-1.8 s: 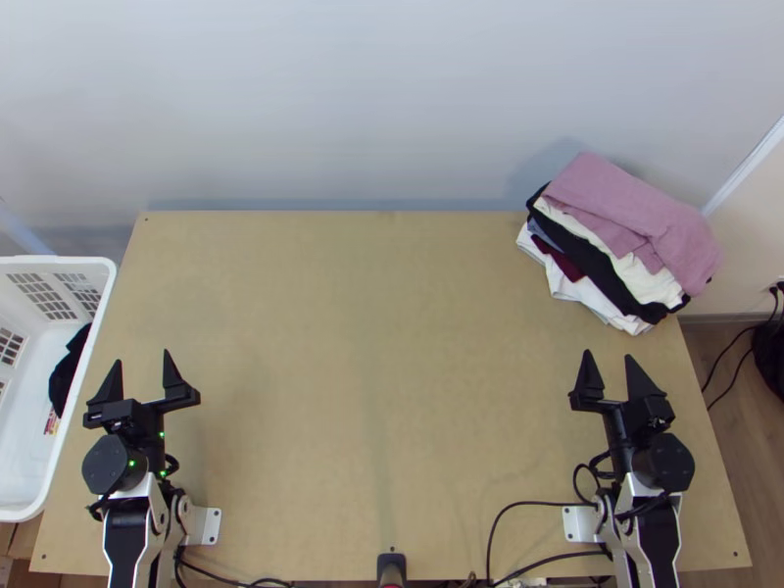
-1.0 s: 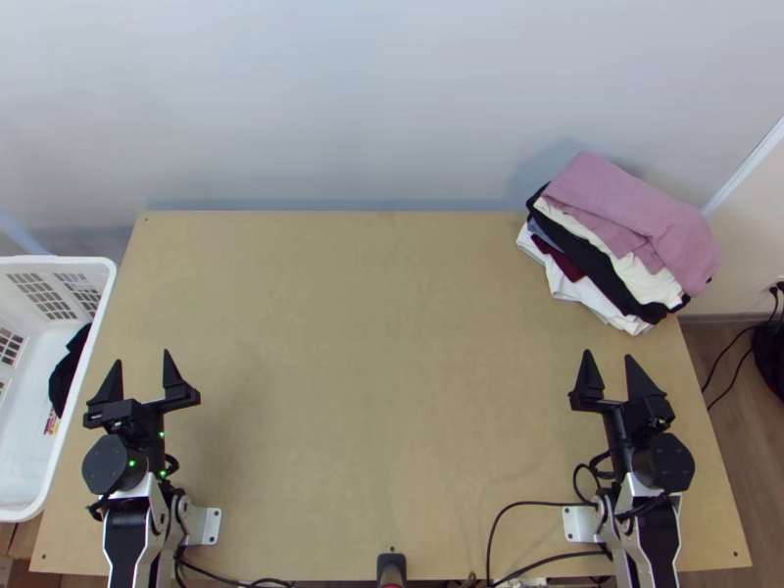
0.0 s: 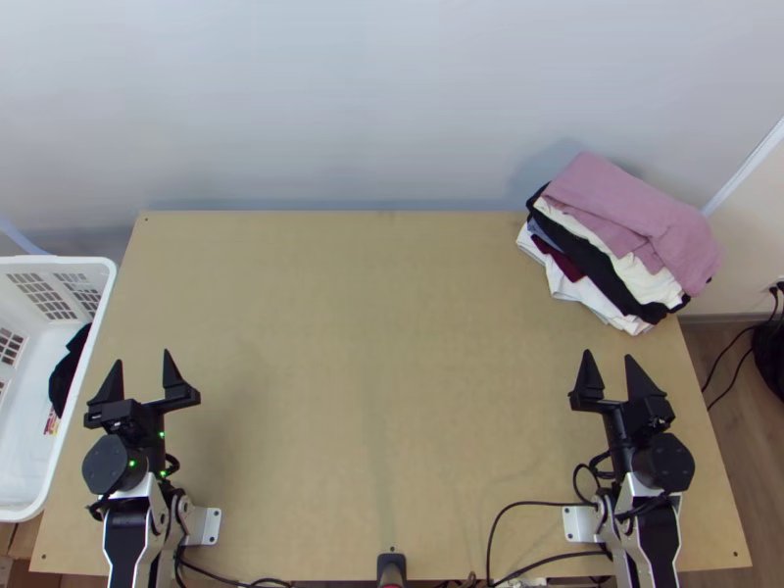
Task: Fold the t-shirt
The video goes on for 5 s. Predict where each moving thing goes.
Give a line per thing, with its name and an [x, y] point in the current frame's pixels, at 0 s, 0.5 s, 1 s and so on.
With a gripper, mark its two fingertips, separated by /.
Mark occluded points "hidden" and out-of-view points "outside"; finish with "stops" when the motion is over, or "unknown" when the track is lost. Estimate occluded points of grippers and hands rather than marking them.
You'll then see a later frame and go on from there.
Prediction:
black t-shirt: [74, 371] [74, 371] [74, 371] [74, 371] [74, 371] [74, 371] [74, 371] [74, 371] [62, 369] [46, 352] [34, 329]
robot's left gripper: [149, 352]/[149, 352] [131, 360]/[131, 360] [35, 318]/[35, 318] [6, 306]/[6, 306] outside [44, 344]/[44, 344] [59, 361]/[59, 361] [66, 372]/[66, 372] [44, 358]/[44, 358] outside outside

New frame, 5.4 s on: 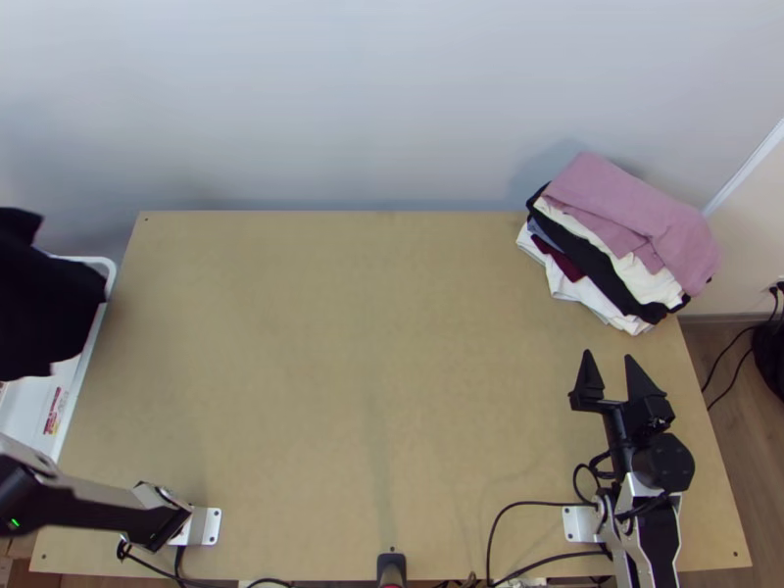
black t-shirt: [37, 300] [134, 282] [278, 339] [316, 362] [335, 372] [342, 372] [342, 372] [342, 372] [342, 372] [342, 372] [339, 364]
robot's left gripper: outside [33, 179]/[94, 179] [232, 248]/[293, 282] [358, 271]/[410, 306] [452, 327]/[452, 327] [430, 276]/[430, 276] [313, 270]/[313, 270] [285, 301]/[285, 301] [287, 329]/[287, 329] [304, 337]/[304, 337] [313, 337]/[313, 337]
robot's right gripper: [609, 351]/[609, 351] [609, 351]/[609, 351] [609, 351]/[609, 351] [609, 351]/[609, 351] [609, 351]/[609, 351] [609, 351]/[609, 351] [609, 351]/[609, 351] [609, 351]/[609, 351] [613, 351]/[613, 351] [627, 352]/[627, 352] [627, 352]/[627, 352]

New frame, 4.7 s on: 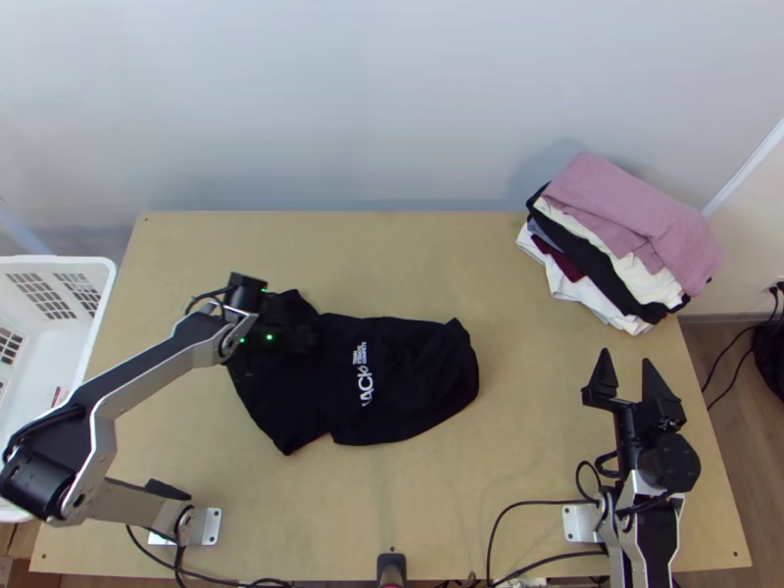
black t-shirt: [342, 372] [336, 358] [309, 319] [306, 309] [312, 322] [329, 330] [345, 339] [353, 347] stops
robot's left gripper: [313, 342]/[313, 342] [306, 322]/[306, 322] [226, 221]/[226, 221] [238, 206]/[238, 206] [345, 268]/[345, 268] [423, 338]/[423, 338] [475, 379]/[475, 379] [512, 353]/[512, 353] [440, 330]/[440, 330] [448, 353]/[448, 353] [453, 366]/[453, 366]

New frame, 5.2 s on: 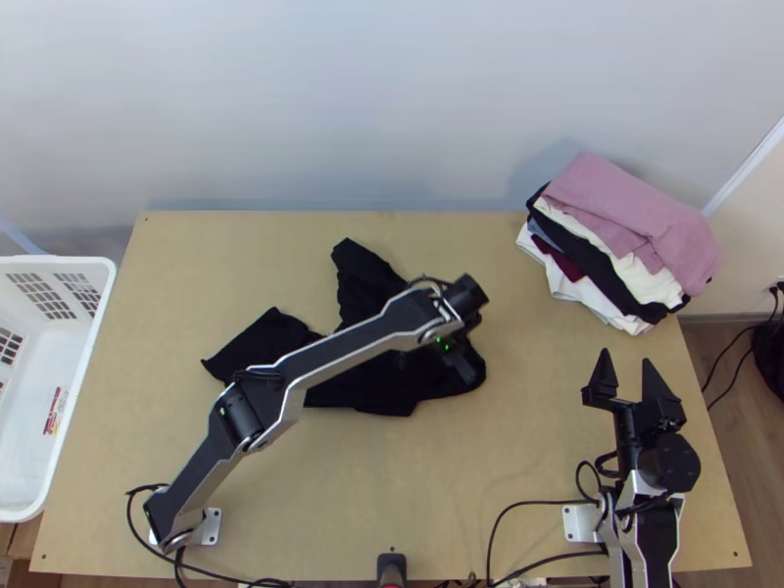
black t-shirt: [353, 347] [355, 345] [359, 343] [359, 343] [359, 343] [358, 343] [358, 343] [358, 343] [358, 343] [364, 341] [372, 339]
robot's left gripper: [457, 352]/[457, 352] [460, 314]/[460, 314] [438, 276]/[474, 300] [434, 276]/[470, 298] [420, 276]/[456, 295] [410, 272]/[447, 290] [412, 273]/[449, 291] [425, 279]/[437, 285] [411, 271]/[448, 289] [429, 261]/[429, 261] [355, 218]/[355, 218]
robot's right gripper: [627, 352]/[627, 352] [627, 352]/[627, 352] [621, 352]/[621, 352] [608, 351]/[608, 351] [589, 352]/[589, 352] [542, 330]/[542, 330] [494, 319]/[494, 319] [473, 324]/[473, 324] [467, 327]/[467, 327] [494, 308]/[494, 308] [520, 292]/[520, 292]

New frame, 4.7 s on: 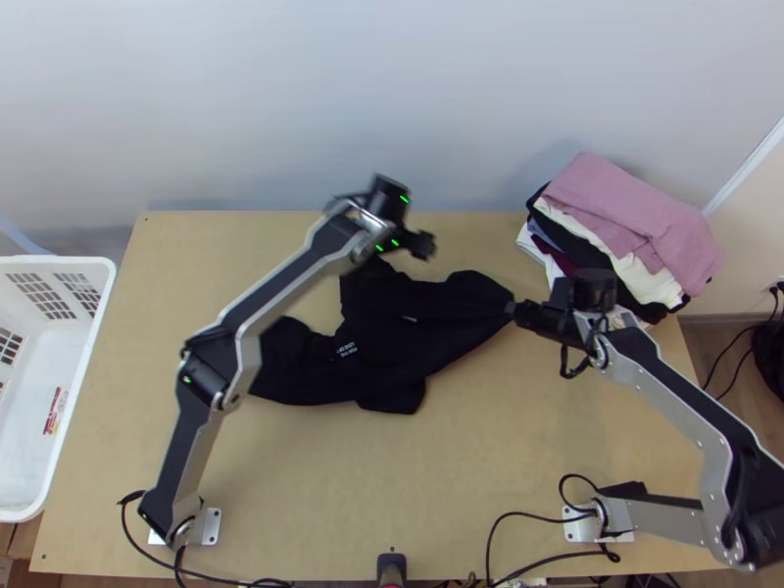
black t-shirt: [369, 339] [374, 338] [379, 338] [387, 301] [393, 277] [385, 305] [377, 332] [380, 348] [390, 351] stops
robot's left gripper: [411, 231]/[411, 231] [354, 235]/[354, 235] [371, 258]/[371, 258] [350, 227]/[350, 227] [297, 147]/[297, 147] [224, 134]/[224, 134] [249, 279]/[249, 279] [304, 295]/[304, 295] [315, 261]/[315, 261] [248, 261]/[248, 261] [237, 338]/[237, 338]
robot's right gripper: [508, 304]/[508, 304] [521, 292]/[521, 292] [529, 288]/[529, 288] [533, 277]/[533, 277] [568, 205]/[568, 205] [602, 174]/[602, 174] [564, 283]/[564, 283] [555, 327]/[555, 327] [572, 327]/[572, 327] [564, 321]/[564, 321] [563, 318]/[563, 318]

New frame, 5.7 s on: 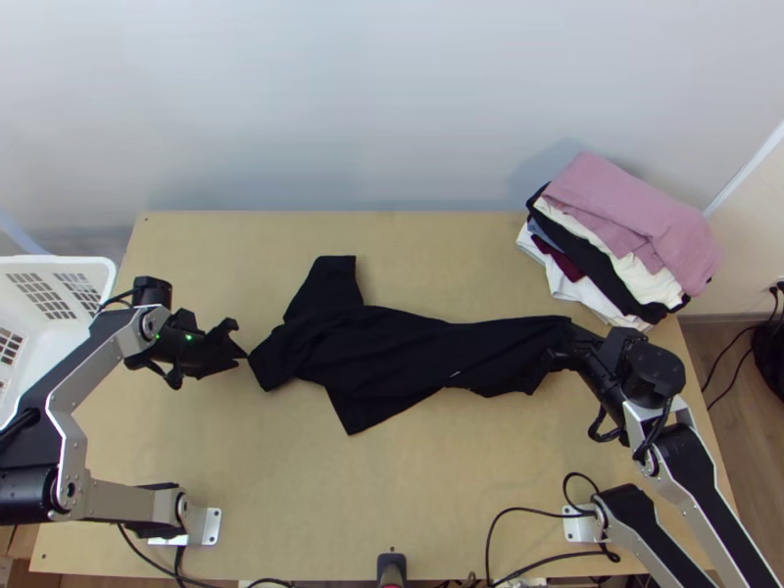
black t-shirt: [392, 352] [392, 352] [393, 352] [394, 352] [390, 347] [385, 342] [380, 328] [375, 279] [361, 218] [346, 189] [337, 178]
robot's left gripper: [244, 359]/[244, 359] [254, 360]/[254, 360] [260, 361]/[260, 361] [263, 354]/[263, 354] [269, 350]/[269, 350] [261, 337]/[261, 337] [201, 282]/[201, 282] [114, 220]/[151, 189] [25, 145]/[71, 109] outside outside
robot's right gripper: [563, 317]/[563, 317] [562, 317]/[562, 317] [562, 317]/[562, 317] [562, 317]/[562, 317] [562, 317]/[562, 317] [562, 317]/[562, 317] [561, 294]/[561, 294] [562, 212]/[562, 212] [599, 86]/[599, 86] [661, 12]/[661, 12] outside

